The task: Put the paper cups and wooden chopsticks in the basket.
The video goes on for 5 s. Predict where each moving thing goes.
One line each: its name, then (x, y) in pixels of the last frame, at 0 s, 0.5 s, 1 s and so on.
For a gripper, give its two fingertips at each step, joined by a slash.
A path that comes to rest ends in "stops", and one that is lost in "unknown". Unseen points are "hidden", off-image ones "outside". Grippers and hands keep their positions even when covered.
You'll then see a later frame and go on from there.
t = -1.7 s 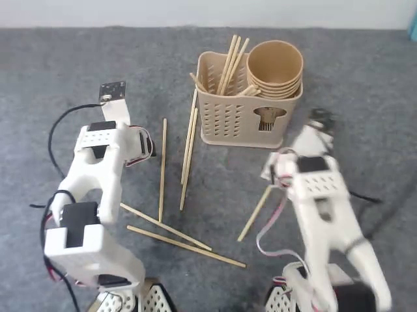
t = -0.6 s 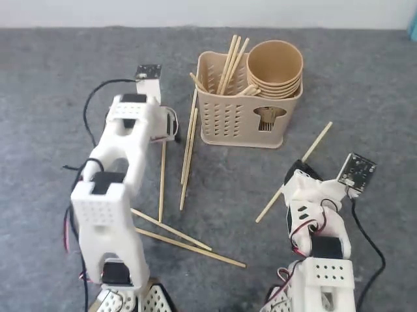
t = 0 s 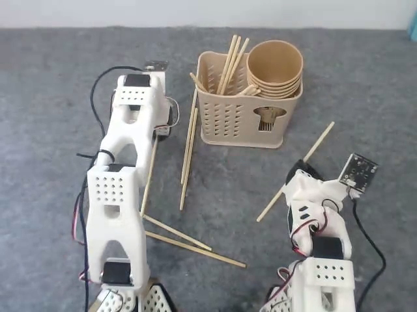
wooden chopstick: (296, 172) (311, 158) (331, 119) (304, 72) (263, 61) (235, 72) (232, 77) (229, 81) stops
wooden chopstick: (152, 166) (143, 133) (126, 137) (102, 152) (88, 158) (81, 164) (72, 106) (79, 52) (150, 38) (208, 30) (210, 52)
left gripper: (154, 138)/(161, 138) (142, 104)/(149, 104) (121, 99)/(128, 99) (91, 110)/(98, 109) (73, 118)/(81, 117) (65, 126)/(72, 124) (53, 83)/(60, 79) (57, 44)/(64, 38) (132, 22)/(140, 18) (187, 12)/(199, 11) (165, 55)/(188, 54)
right gripper: (298, 162)/(303, 159) (312, 150)/(318, 147) (330, 114)/(339, 113) (301, 68)/(311, 66) (260, 41)/(275, 36) (233, 24)/(255, 15) (262, 106)/(275, 101) (280, 181)/(286, 178) (278, 179)/(284, 176) stops

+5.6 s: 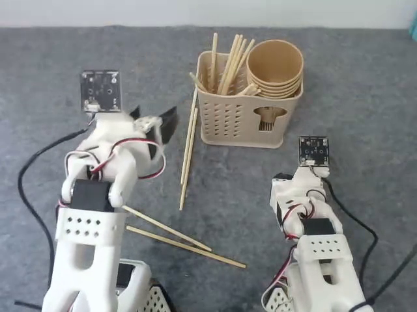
wooden chopstick: (158, 223) (158, 223) (158, 223) (158, 223) (158, 223) (159, 223) (164, 216) (184, 182) (234, 158) (253, 160) (268, 162)
left gripper: (139, 105)/(176, 107) (112, 144)/(136, 142) (86, 182)/(96, 178) (72, 194)/(80, 189) (68, 194)/(75, 189) (66, 194)/(73, 190) (66, 194)/(73, 190) (77, 192)/(85, 188) (124, 180)/(139, 178) (147, 161)/(165, 161) (169, 146)/(188, 147)
right gripper: (276, 176)/(282, 174) (258, 200)/(264, 196) (240, 224)/(246, 218) (194, 233)/(203, 220) (173, 236)/(181, 224) (169, 234)/(175, 225) (167, 223)/(171, 218) (183, 187)/(190, 182) (235, 165)/(243, 161) (253, 168)/(261, 167) (267, 172)/(275, 171)

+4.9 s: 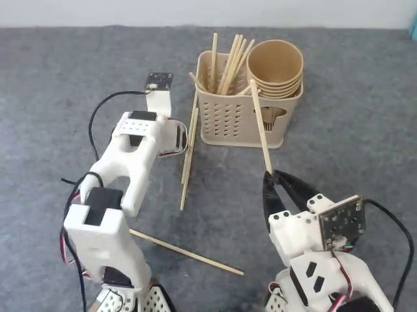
wooden chopstick: (268, 162) (268, 162) (268, 162) (268, 152) (267, 135) (267, 117) (248, 86) (225, 52) (216, 85) (216, 100) (216, 101)
wooden chopstick: (189, 136) (192, 136) (192, 136) (185, 131) (175, 122) (164, 114) (159, 107) (155, 100) (154, 99) (154, 99) (130, 77)
left gripper: (166, 147)/(185, 148) (176, 144)/(192, 145) (184, 141)/(193, 142) (181, 137)/(188, 137) (171, 131)/(178, 131) (161, 126)/(168, 125) (156, 119)/(163, 117) (152, 111)/(159, 109) (151, 109)/(158, 108) (151, 109)/(158, 108) (129, 86)/(136, 83)
right gripper: (267, 172)/(275, 171) (267, 172)/(275, 171) (267, 172)/(275, 171) (266, 160)/(274, 159) (264, 140)/(273, 139) (262, 120)/(271, 120) (244, 86)/(253, 86) (222, 49)/(230, 48) (224, 41)/(246, 34) (249, 85)/(260, 82) (254, 143)/(261, 141)

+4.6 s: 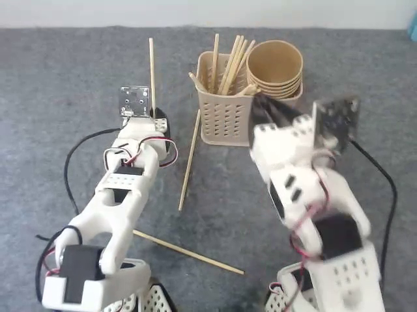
wooden chopstick: (154, 99) (124, 71) (108, 38) (177, 3) (212, 31) (221, 71) (222, 79) stops
left gripper: (151, 109)/(158, 108) (124, 80)/(130, 77) (109, 44)/(118, 41) (172, 0)/(182, 0) (208, 15)/(216, 15) (194, 30)/(222, 31) (186, 74)/(213, 75) (179, 126)/(199, 127) (178, 144)/(195, 145) (182, 140)/(197, 141) (185, 146)/(200, 148)
right gripper: (255, 96)/(262, 94) (254, 154)/(261, 152) (259, 163)/(264, 162) (259, 162)/(264, 161) (265, 161)/(269, 159) stops

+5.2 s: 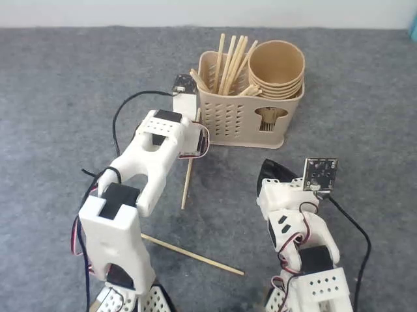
wooden chopstick: (191, 159) (181, 163) (136, 143) (36, 168) hidden hidden hidden hidden hidden hidden (59, 131)
wooden chopstick: (185, 252) (185, 252) (185, 252) (185, 252) (185, 252) (185, 252) hidden hidden hidden (187, 160) (219, 87)
left gripper: (186, 151)/(201, 153) (182, 150)/(190, 151) (134, 131)/(141, 131) (23, 153)/(31, 150) outside outside outside outside outside outside (55, 131)/(61, 127)
right gripper: (265, 161)/(269, 159) (265, 161)/(269, 159) (238, 193)/(243, 190) (218, 210)/(223, 206) (210, 204)/(215, 199) (181, 238)/(187, 227) (169, 246)/(174, 236) (163, 245)/(167, 237) (164, 220)/(168, 215) (180, 157)/(187, 153) (214, 80)/(224, 78)

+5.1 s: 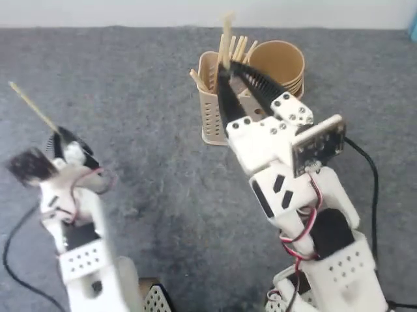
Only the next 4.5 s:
wooden chopstick: (59, 131) (75, 134) (79, 138) (72, 123) (65, 107) (121, 115) (183, 46) (206, 33) (210, 62) (210, 77)
wooden chopstick: (226, 73) (242, 34) (246, 52) (239, 68) (233, 84) stops
left gripper: (55, 131)/(61, 127) (72, 135)/(78, 131) (75, 138)/(81, 135) (73, 125)/(80, 120) (70, 112)/(79, 106) (128, 112)/(137, 111) (179, 38)/(188, 37) (200, 21)/(212, 21) (193, 40)/(217, 42) (161, 74)/(177, 73)
right gripper: (221, 64)/(231, 62) (238, 25)/(248, 23) (244, 27)/(265, 23) (250, 98)/(264, 94) (256, 168)/(263, 166) (251, 177)/(257, 174) (251, 173)/(257, 171) (251, 172)/(257, 170) (255, 171)/(260, 169) (269, 162)/(274, 160)

